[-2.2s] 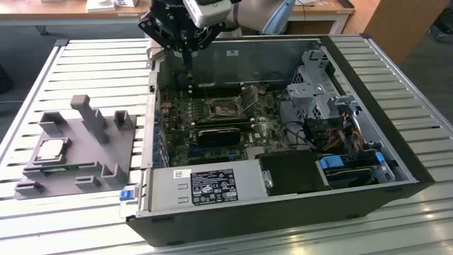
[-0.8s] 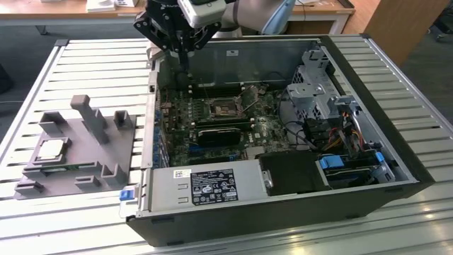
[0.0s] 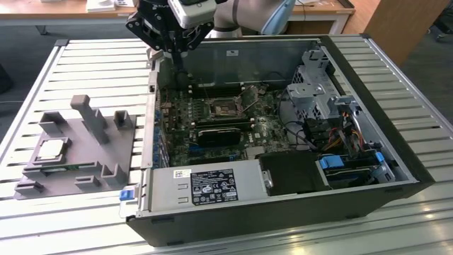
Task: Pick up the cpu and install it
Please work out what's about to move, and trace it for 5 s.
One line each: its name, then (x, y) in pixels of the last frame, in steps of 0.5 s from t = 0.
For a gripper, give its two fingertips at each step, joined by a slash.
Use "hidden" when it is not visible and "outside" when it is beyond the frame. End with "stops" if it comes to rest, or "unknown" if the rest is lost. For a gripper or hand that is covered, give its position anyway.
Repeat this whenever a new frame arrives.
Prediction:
gripper: (179, 76)/(179, 76) (177, 76)/(177, 76) (174, 76)/(174, 76) (172, 76)/(172, 76) (170, 77)/(170, 77) (169, 77)/(168, 77) (167, 77)/(167, 77) (166, 77)/(165, 77) (164, 77)/(164, 77) stops

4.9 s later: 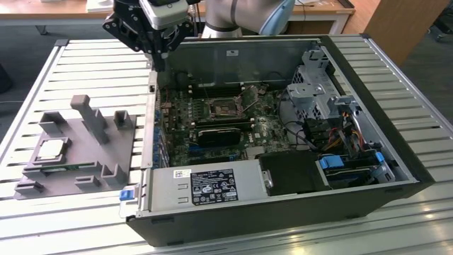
gripper: (162, 77)/(162, 77) (160, 77)/(160, 77) (158, 78)/(158, 78) (157, 78)/(156, 78) (155, 78)/(155, 78) (154, 78)/(153, 78) (152, 78)/(152, 78) (151, 78)/(150, 78) (148, 78)/(148, 78) (146, 79)/(146, 79) (144, 79)/(144, 79)

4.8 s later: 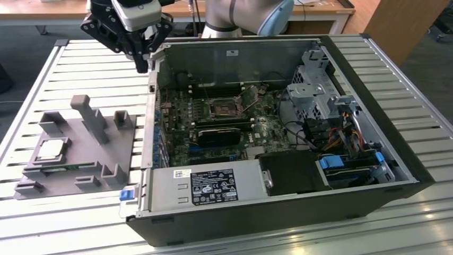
gripper: (145, 79)/(145, 79) (143, 79)/(143, 79) (141, 79)/(141, 79) (140, 79)/(139, 79) (138, 79)/(137, 79) (136, 79)/(136, 79) (134, 80)/(134, 80) (132, 80)/(132, 80) (131, 80)/(130, 80) stops

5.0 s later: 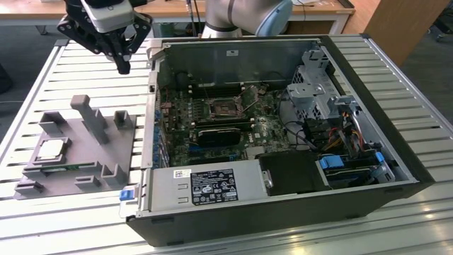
gripper: (127, 80)/(127, 80) (126, 80)/(125, 80) (124, 80)/(124, 80) (122, 81)/(122, 81) (121, 81)/(121, 81) (119, 81)/(119, 81) (118, 81)/(117, 81) (116, 81)/(116, 81) (114, 81)/(114, 81) stops

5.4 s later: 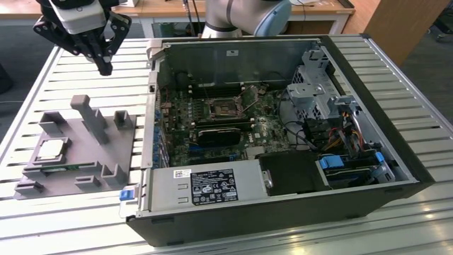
gripper: (110, 82)/(109, 82) (108, 82)/(107, 82) (106, 82)/(106, 82) (104, 82)/(104, 82) (102, 82)/(102, 82) (100, 83)/(100, 83) (98, 83)/(97, 83) (96, 83)/(95, 83) (93, 83)/(93, 83) stops

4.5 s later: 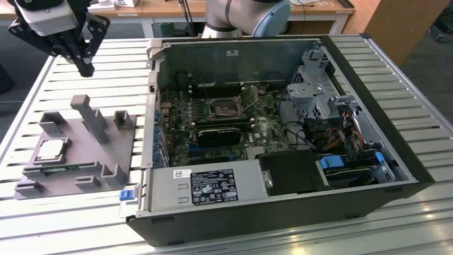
gripper: (91, 83)/(91, 83) (90, 84)/(89, 84) (88, 84)/(88, 84) (87, 84)/(86, 84) (85, 84)/(85, 84) (84, 84)/(83, 84) (82, 84)/(82, 84) (80, 85)/(80, 85) (78, 85)/(78, 85) (73, 85)/(72, 85) (68, 86)/(67, 86)

